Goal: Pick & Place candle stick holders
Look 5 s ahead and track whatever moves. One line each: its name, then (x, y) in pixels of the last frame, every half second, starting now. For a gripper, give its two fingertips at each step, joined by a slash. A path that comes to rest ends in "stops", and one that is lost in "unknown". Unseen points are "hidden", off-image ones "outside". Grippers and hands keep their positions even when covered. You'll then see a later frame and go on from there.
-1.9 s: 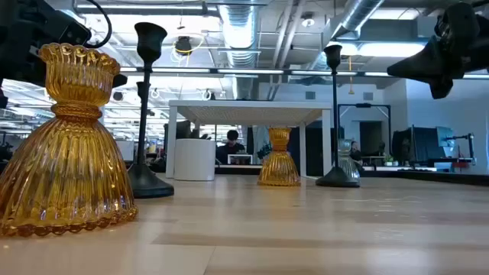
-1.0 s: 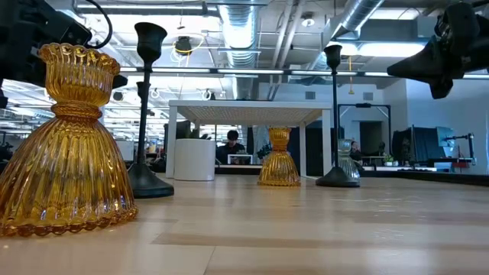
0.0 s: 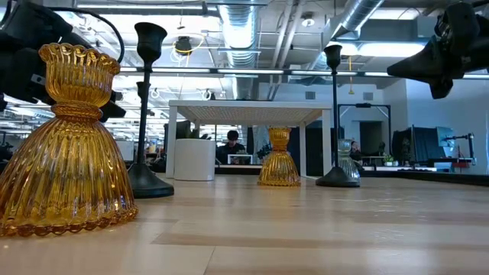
robot's left gripper: (122, 115)/(121, 115) (120, 125)/(119, 125) (120, 125)/(119, 125) (121, 123)/(120, 123) (122, 122)/(121, 122) (131, 103)/(131, 102) (126, 91)/(125, 91) (126, 89)/(125, 89) (128, 84)/(128, 83) (129, 82)/(128, 82) (130, 79)/(129, 79)

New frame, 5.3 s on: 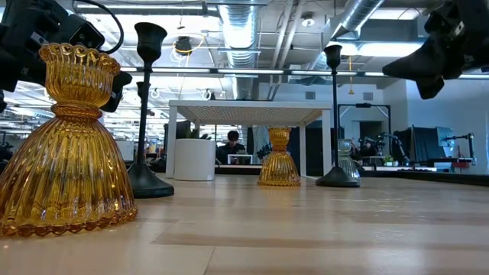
black metal candlestick holder: (336, 116) (336, 116) (336, 116) (336, 116) (336, 116) (336, 116) (336, 116) (336, 115) (334, 103) (326, 55) (304, 33)
robot's right gripper: (384, 72)/(384, 72) (379, 58)/(379, 58) (370, 67)/(370, 67) (361, 85)/(359, 91) (346, 81)/(345, 93) (330, 93)/(333, 103) (322, 98)/(325, 105) (324, 93)/(324, 93) (316, 79)/(316, 80) (316, 26)/(316, 27) (292, 9)/(292, 9)

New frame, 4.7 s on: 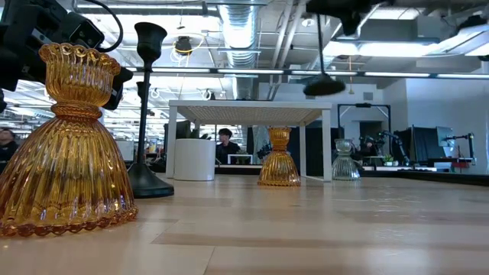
black metal candlestick holder: (321, 28) (293, 37) (286, 56) (283, 71) (284, 76) stops
robot's right gripper: (306, 9)/(306, 9) (283, 17)/(283, 17) (283, 50)/(283, 50) (275, 57)/(275, 57) (276, 66)/(276, 66) (276, 68)/(277, 71) (284, 53)/(287, 61) (316, 35)/(316, 43) (324, 46)/(324, 47) (323, 47)/(323, 47) (341, 53)/(341, 53)

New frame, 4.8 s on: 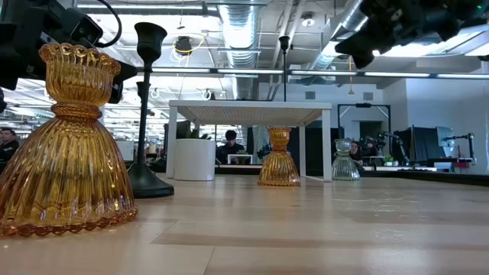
robot's left gripper: (136, 72)/(136, 71) (136, 71)/(136, 71) (137, 72)/(136, 71) (144, 80)/(144, 80) (145, 69)/(145, 69) (133, 95)/(133, 95) (131, 101)/(131, 101) (128, 119)/(132, 119) (127, 130)/(139, 133) (129, 141)/(145, 147) (129, 146)/(146, 152)
robot's right gripper: (335, 50)/(335, 50) (342, 58)/(342, 58) (344, 76)/(344, 76) (345, 79)/(345, 79) (345, 79)/(345, 79) (345, 79)/(345, 79) stops

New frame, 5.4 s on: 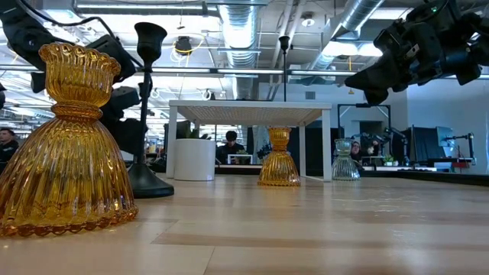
robot's left gripper: (125, 148)/(140, 156) (122, 147)/(138, 154) (123, 146)/(139, 154) (124, 143)/(141, 151) (120, 134)/(137, 139) (128, 112)/(144, 115) (128, 111)/(144, 112) (134, 109)/(149, 109) stops

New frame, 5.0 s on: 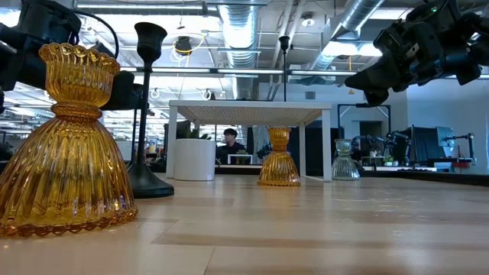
black metal candlestick holder: (134, 131) (134, 131) (134, 131) (134, 131) (134, 131) (134, 131) (141, 122) (148, 113) (167, 73) (194, 59) (225, 68)
robot's left gripper: (134, 109)/(149, 109) (134, 109)/(149, 109) (134, 109)/(149, 109) (131, 108)/(147, 108) (129, 116)/(147, 114) (135, 128)/(151, 125) (141, 129)/(144, 128) (153, 116)/(153, 116) (166, 84)/(167, 84) (210, 52)/(211, 52) (248, 69)/(249, 68)

